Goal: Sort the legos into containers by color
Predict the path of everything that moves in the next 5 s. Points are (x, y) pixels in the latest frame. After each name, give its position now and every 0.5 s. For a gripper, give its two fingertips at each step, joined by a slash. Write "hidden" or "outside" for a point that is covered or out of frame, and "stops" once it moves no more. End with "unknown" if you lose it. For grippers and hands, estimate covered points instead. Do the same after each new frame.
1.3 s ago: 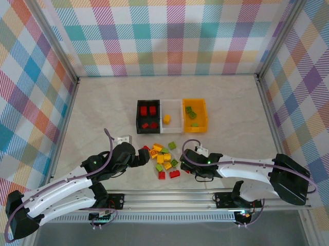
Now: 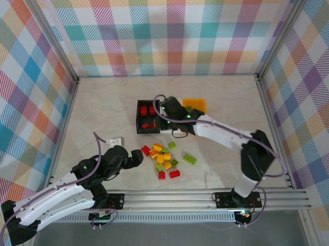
red square brick: (156, 124) (154, 122) (152, 119) (150, 117) stops
long red brick: (146, 150) (146, 151) (146, 151) (146, 151) (142, 155) (139, 159) hidden hidden (148, 120) stops
robot's left gripper: (122, 157)/(140, 153) (119, 159)/(137, 155) (126, 156)/(143, 154) (135, 146)/(146, 143) (136, 151)/(144, 148) (129, 159)/(143, 155) (132, 159)/(137, 158) (141, 126)/(147, 124) (141, 115)/(149, 113) (142, 118)/(160, 114) (127, 150)/(144, 145)
robot's right gripper: (158, 123)/(163, 122) (141, 113)/(153, 112) (158, 121)/(170, 120) (177, 134)/(189, 135) (181, 136)/(192, 137) (182, 137)/(194, 139) (184, 137)/(196, 139) (185, 139)/(197, 141) (185, 140)/(198, 142) (187, 148)/(201, 151) (185, 162)/(200, 160)

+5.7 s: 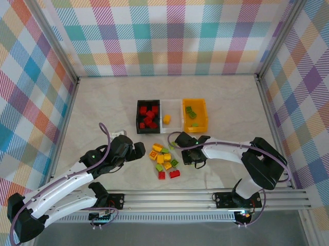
long green brick: (190, 160) hidden hidden (189, 119) stops
yellow square brick: (153, 155) (153, 155) (153, 155) (153, 155) (153, 155) (153, 155) hidden hidden hidden hidden (174, 121)
robot's left gripper: (123, 152)/(141, 147) (122, 152)/(140, 147) (121, 152)/(139, 148) (121, 153)/(138, 148) (121, 154)/(139, 149) (140, 151)/(155, 151) (145, 149)/(157, 151) (145, 151)/(155, 153) (142, 156)/(150, 157) (154, 137)/(160, 137) (165, 115)/(171, 115)
robot's right gripper: (188, 159)/(195, 158) (193, 155)/(199, 155) (194, 135)/(200, 136) (189, 114)/(197, 116) (185, 114)/(199, 116) (190, 140)/(202, 142) (192, 138)/(205, 140) (194, 139)/(207, 141) (194, 139)/(207, 141) (195, 140)/(208, 143) (195, 142)/(208, 145)

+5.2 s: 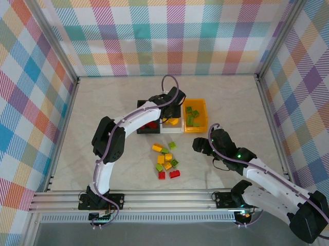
long yellow brick: (158, 147) hidden hidden hidden hidden hidden hidden hidden (169, 117) stops
robot's left gripper: (166, 112)/(176, 112) (152, 126)/(168, 125) (147, 144)/(163, 145) (150, 146)/(161, 146) (146, 148)/(158, 149) (145, 148)/(153, 148) (165, 114)/(173, 114) (164, 109)/(178, 109) (149, 125)/(168, 125) (124, 151)/(141, 147) (120, 151)/(138, 147)
robot's right gripper: (195, 142)/(209, 145) (195, 144)/(208, 147) (195, 146)/(208, 149) (195, 146)/(208, 148) (196, 145)/(209, 148) (196, 146)/(209, 149) (196, 147)/(209, 150) (195, 148)/(208, 151) (182, 157)/(194, 156) (167, 174)/(181, 170) (170, 171)/(178, 169)

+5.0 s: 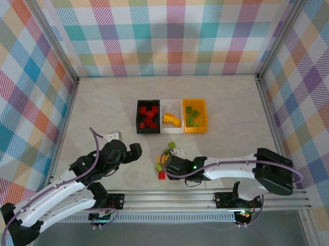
red square brick: (161, 175) (161, 175) (161, 175) hidden hidden hidden hidden hidden hidden (153, 109) (153, 109)
robot's left gripper: (120, 151)/(138, 147) (119, 154)/(137, 150) (126, 161)/(143, 159) (143, 169)/(160, 173) (156, 174)/(166, 177) (159, 173)/(164, 175) (142, 132)/(148, 131) (147, 111)/(152, 110) (144, 110)/(160, 107) (135, 142)/(153, 139) (124, 149)/(141, 144)
robot's right gripper: (170, 171)/(178, 169) (152, 131)/(160, 130) (139, 111)/(151, 110) (153, 112)/(167, 111) (168, 121)/(182, 120) (173, 125)/(187, 124) (180, 136)/(194, 136) (183, 143)/(197, 144) (181, 148)/(194, 148) (172, 152)/(185, 151) (164, 141)/(177, 144)

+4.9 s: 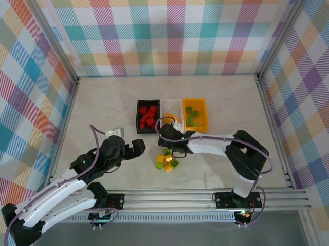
yellow square brick: (160, 158) (160, 158) (160, 158) (160, 158) (160, 158) (160, 158) hidden hidden hidden hidden (171, 112)
robot's left gripper: (125, 148)/(142, 143) (122, 149)/(139, 144) (121, 151)/(138, 146) (123, 154)/(141, 151) (129, 158)/(146, 156) (146, 157)/(161, 159) (151, 157)/(164, 160) (153, 158)/(160, 160) (156, 134)/(162, 134) (169, 108)/(175, 108) (167, 105)/(183, 104)
robot's right gripper: (163, 140)/(176, 143) (174, 146)/(184, 149) (181, 149)/(187, 150) (186, 125)/(191, 126) (186, 111)/(198, 114) (183, 127)/(197, 129) (189, 128)/(202, 130) (190, 127)/(204, 130) (192, 132)/(206, 135) (193, 136)/(206, 139) (188, 144)/(201, 146)

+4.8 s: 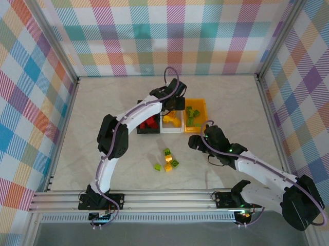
green square brick: (167, 152) (167, 152) hidden hidden hidden hidden hidden hidden (195, 120) stops
robot's left gripper: (169, 104)/(180, 104) (160, 113)/(179, 114) (125, 152)/(142, 149) (121, 157)/(138, 153) (124, 158)/(142, 155) (132, 159)/(150, 159) (138, 161)/(156, 162) (149, 164)/(164, 167) (154, 165)/(161, 167) (171, 139)/(176, 140) (188, 111)/(193, 112)
robot's right gripper: (191, 141)/(204, 143) (180, 149)/(193, 150) (159, 150)/(172, 148) (162, 151)/(169, 149) (165, 139)/(170, 138) (191, 111)/(197, 112) (187, 108)/(201, 111) (191, 126)/(205, 129) (193, 125)/(207, 128) (198, 135)/(211, 139) (195, 142)/(209, 145)

